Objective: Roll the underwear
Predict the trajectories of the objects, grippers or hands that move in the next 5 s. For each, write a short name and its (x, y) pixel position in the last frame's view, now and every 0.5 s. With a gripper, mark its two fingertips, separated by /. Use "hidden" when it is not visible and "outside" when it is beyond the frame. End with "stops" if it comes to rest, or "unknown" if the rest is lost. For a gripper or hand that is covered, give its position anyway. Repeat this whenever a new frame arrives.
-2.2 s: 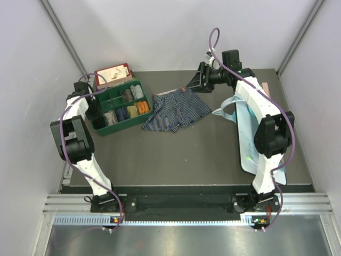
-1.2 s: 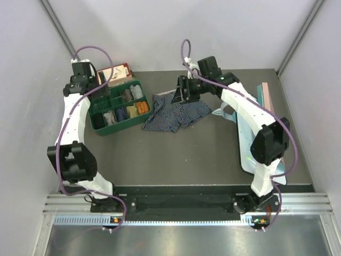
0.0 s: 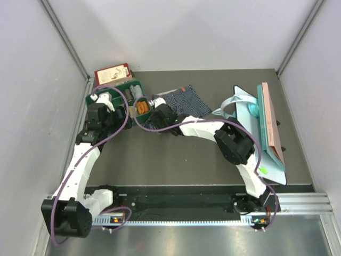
navy striped underwear: (176, 110) (176, 110) (177, 110) (178, 121) (185, 141) (188, 150) stops
left gripper: (123, 129)/(129, 119) (124, 129)/(131, 120) (125, 129)/(131, 121) (127, 130)/(133, 121) (138, 134)/(145, 126) (146, 140)/(154, 133) (147, 146)/(156, 139) (143, 156)/(152, 147) (142, 159)/(153, 149) (142, 162)/(154, 151) (154, 155)/(162, 148)
right gripper: (153, 126)/(159, 132) (155, 127)/(160, 132) (161, 131)/(164, 133) (172, 146)/(176, 148) (182, 166)/(185, 169) (177, 168)/(181, 173) (166, 163)/(170, 170) (151, 170)/(156, 179) (153, 171)/(158, 181) (156, 172)/(162, 182) (171, 170)/(175, 179)

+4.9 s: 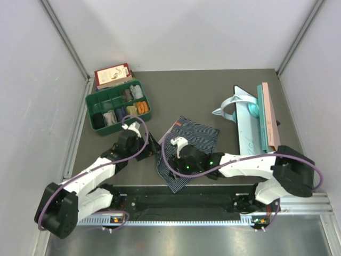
navy striped underwear: (186, 151) (186, 151) (186, 151) (186, 150) (186, 149) (185, 148) (184, 148) (176, 150) (174, 150) (179, 147) (180, 144)
left gripper: (153, 155)/(161, 148) (159, 153)/(164, 148) (159, 152)/(161, 150) (157, 150)/(159, 147) (156, 147)/(158, 145) (155, 146)/(157, 144) (154, 145)/(156, 143) (143, 145)/(145, 143) (142, 143)/(144, 140) (155, 132)/(157, 130) (167, 120)/(170, 118)
right gripper: (169, 170)/(174, 179) (176, 172)/(180, 181) (173, 176)/(178, 184) (162, 185)/(167, 191) (160, 188)/(164, 192) (158, 190)/(161, 193) (157, 191)/(161, 193) (153, 193)/(156, 195) (163, 184)/(166, 186) (185, 163)/(188, 165) (198, 149)/(201, 151)

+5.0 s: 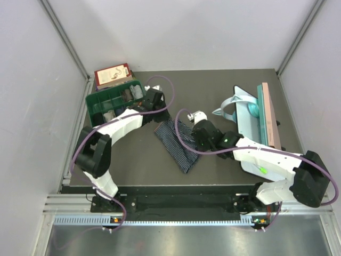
left gripper: (167, 119)/(170, 117) (170, 119)/(173, 117) (170, 119)/(174, 118) (168, 122)/(175, 121) (165, 126)/(174, 124) (162, 132)/(168, 129) (158, 137)/(163, 133) (157, 140)/(164, 137) (157, 142)/(166, 139) (161, 140)/(169, 137) (163, 142)/(170, 138)
right gripper: (198, 149)/(201, 150) (201, 146)/(204, 148) (201, 145)/(204, 148) (198, 145)/(200, 152) (196, 144)/(197, 155) (196, 144)/(196, 154) (194, 141)/(195, 151) (190, 130)/(191, 137) (188, 125)/(189, 132) (194, 140)/(194, 149) (197, 148)/(196, 157)

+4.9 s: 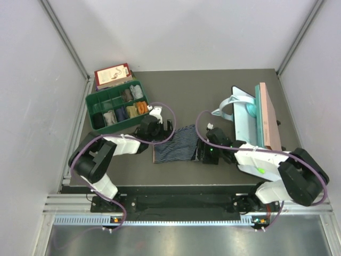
navy striped underwear: (178, 145) (177, 147) (175, 148) (175, 148) (175, 148) (175, 149) stops
left gripper: (164, 139)/(172, 135) (159, 152)/(167, 146) (155, 162)/(162, 154) (153, 162)/(158, 157) (151, 162)/(154, 159) (152, 165)/(155, 162) (154, 169)/(157, 166) (156, 163)/(159, 160) (159, 154)/(162, 152) (159, 152)/(162, 149) (158, 151)/(161, 148)
right gripper: (199, 151)/(197, 161) (192, 138)/(191, 146) (186, 132)/(187, 139) (184, 145)/(185, 153) (182, 158)/(183, 167) (182, 163)/(184, 170) (184, 166)/(186, 170) (185, 167)/(187, 171) stops

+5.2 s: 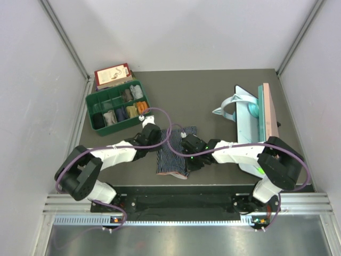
left gripper: (158, 150)/(161, 148) (157, 150)/(160, 147) (155, 154)/(160, 150) (153, 165)/(160, 160) (152, 173)/(160, 167) (154, 173)/(159, 169) (156, 172)/(158, 171) (155, 173)/(157, 171) (156, 171)/(158, 168) (161, 165)/(163, 162) (167, 163)/(169, 161)

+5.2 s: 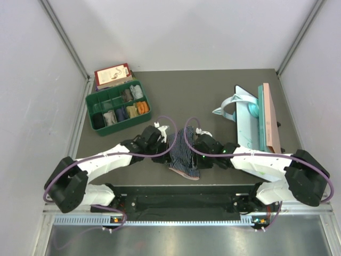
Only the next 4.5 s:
navy striped underwear: (182, 152) (180, 153) (179, 154) (177, 156) (178, 156) (183, 156) (188, 157) (190, 157) stops
left gripper: (169, 163)/(172, 160) (166, 166)/(169, 163) (164, 169)/(167, 166) (161, 171)/(164, 169) (163, 171)/(166, 169) (175, 168)/(179, 165) (187, 170)/(190, 167) (190, 171)/(193, 168) (193, 172)/(198, 169) (195, 173)/(202, 169)
right gripper: (193, 164)/(194, 169) (193, 167)/(194, 171) (193, 169)/(194, 174) (193, 172)/(194, 176) (192, 174)/(194, 178) (192, 174)/(194, 178) (196, 174)/(197, 179) (202, 175)/(204, 181) (204, 174)/(205, 181) (205, 173)/(206, 182)

